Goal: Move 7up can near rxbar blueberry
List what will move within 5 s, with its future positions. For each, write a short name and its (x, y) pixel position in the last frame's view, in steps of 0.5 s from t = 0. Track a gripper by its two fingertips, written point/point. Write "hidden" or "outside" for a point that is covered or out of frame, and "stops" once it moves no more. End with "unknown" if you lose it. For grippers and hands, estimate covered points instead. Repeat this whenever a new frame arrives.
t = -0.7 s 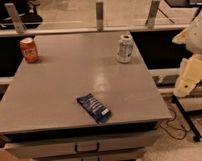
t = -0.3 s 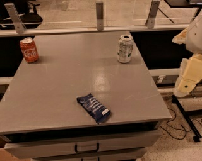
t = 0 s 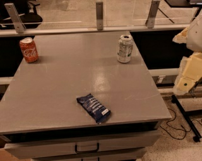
silver 7up can: (125, 49) (125, 49) (125, 49) (125, 49) (125, 49) (125, 48) (126, 44) (125, 44) (121, 46) (113, 52) (108, 60)
robot gripper: (177, 92)/(174, 40) (167, 79)/(169, 38) (152, 69)/(159, 36) (135, 61)/(146, 36) (124, 56)/(136, 37) (118, 51)/(128, 37) (119, 44)/(124, 34) (119, 43)/(124, 33) (115, 45)/(119, 36) (107, 51)/(112, 41) (101, 60)/(107, 48)

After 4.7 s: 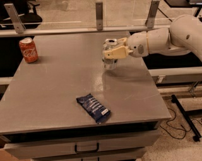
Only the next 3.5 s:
silver 7up can: (110, 54) (106, 62) (103, 70) (100, 76) (99, 79) stops
robot gripper: (104, 54)/(109, 43) (100, 63)/(105, 51) (97, 71)/(102, 58) (94, 79)/(99, 64) (93, 85)/(99, 67) (103, 89)/(107, 58) (114, 74)/(120, 38) (122, 58)/(130, 20)

